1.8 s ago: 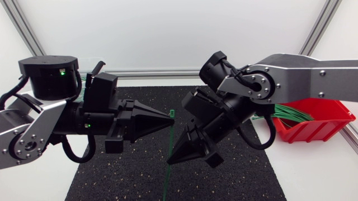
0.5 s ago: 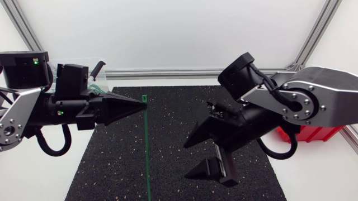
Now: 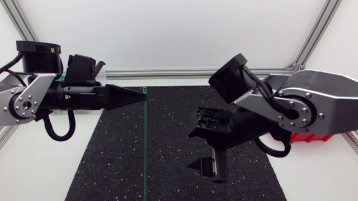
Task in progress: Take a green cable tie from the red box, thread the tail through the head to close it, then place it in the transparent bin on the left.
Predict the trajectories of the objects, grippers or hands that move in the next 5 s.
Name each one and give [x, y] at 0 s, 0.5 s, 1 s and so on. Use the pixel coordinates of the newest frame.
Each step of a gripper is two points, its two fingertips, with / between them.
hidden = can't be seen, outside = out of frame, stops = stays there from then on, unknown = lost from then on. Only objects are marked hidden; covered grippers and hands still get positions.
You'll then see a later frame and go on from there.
green cable tie: [145, 146] [142, 145] [141, 146] [144, 145] [145, 144] [145, 144] [145, 144] [147, 142] [148, 138] stops
robot's left gripper: [147, 100]/[147, 100] [142, 96]/[142, 96] [143, 98]/[143, 98] [147, 96]/[147, 96] [147, 95]/[147, 95] [147, 95]/[147, 95] [147, 95]/[147, 95] [146, 94]/[146, 94] [141, 96]/[141, 96] [148, 108]/[148, 108] [152, 109]/[152, 109]
robot's right gripper: [186, 171]/[187, 138] [175, 153]/[173, 121] [167, 141]/[162, 110] [161, 162]/[149, 140] [151, 187]/[134, 173] [146, 193]/[133, 186] [141, 191]/[138, 189] [136, 187]/[136, 187] [133, 165]/[133, 165] [139, 173]/[139, 173] [141, 149]/[141, 149]

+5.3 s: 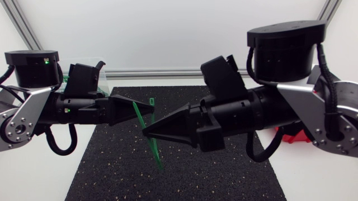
green cable tie: [152, 138] [154, 138] [158, 141] [163, 143] [165, 143] [166, 143] [167, 145] [168, 147] [169, 149] [172, 156] [164, 152]
robot's left gripper: [154, 111]/[154, 111] [153, 110]/[153, 110] [152, 114]/[152, 114] [153, 115]/[153, 115] [157, 118]/[157, 119] [157, 118]/[157, 118] [156, 116]/[156, 116] [162, 122]/[162, 122] [162, 126]/[162, 126] [166, 135]/[166, 135] [160, 134]/[160, 135]
robot's right gripper: [141, 134]/[141, 134] [141, 127]/[141, 127] [146, 129]/[146, 129] [154, 129]/[154, 129] [156, 127]/[156, 127] [156, 128]/[156, 128] [157, 126]/[157, 126] [157, 127]/[157, 127] [157, 130]/[157, 130] [158, 123]/[161, 128] [163, 94]/[169, 109]

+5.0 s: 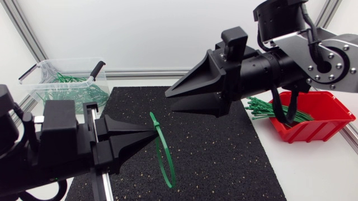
green cable tie: [164, 152] [168, 157] [169, 157] [171, 160] [160, 152] [104, 97] [65, 57] [60, 53] [63, 68] [66, 82] [68, 90]
robot's left gripper: [160, 134]/[160, 135] [165, 141]/[165, 141] [165, 139]/[165, 139] [169, 145]/[169, 145] [164, 143]/[164, 144] [109, 99]/[109, 99] [49, 39]/[49, 39] [56, 60]/[65, 61] [46, 60]/[72, 62] [38, 71]/[69, 70] [29, 90]/[62, 88]
robot's right gripper: [163, 94]/[169, 109] [150, 121]/[156, 129] [153, 122]/[154, 123] [155, 123]/[155, 123] [155, 117]/[155, 118] [166, 108]/[184, 108] [178, 105]/[199, 98] [184, 104]/[205, 97] [205, 97]/[227, 90] [237, 100]/[263, 91] [261, 103]/[292, 93]

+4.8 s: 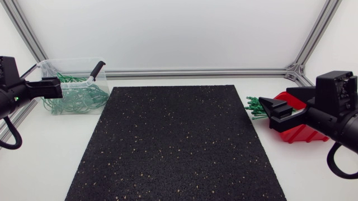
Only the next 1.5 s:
robot's left gripper: [30, 82]/[63, 80] [29, 104]/[63, 102] [33, 118]/[66, 117] [42, 127]/[74, 127]
robot's right gripper: [254, 99]/[284, 90] [269, 109]/[302, 101] [276, 118]/[309, 114] [279, 122]/[311, 120]

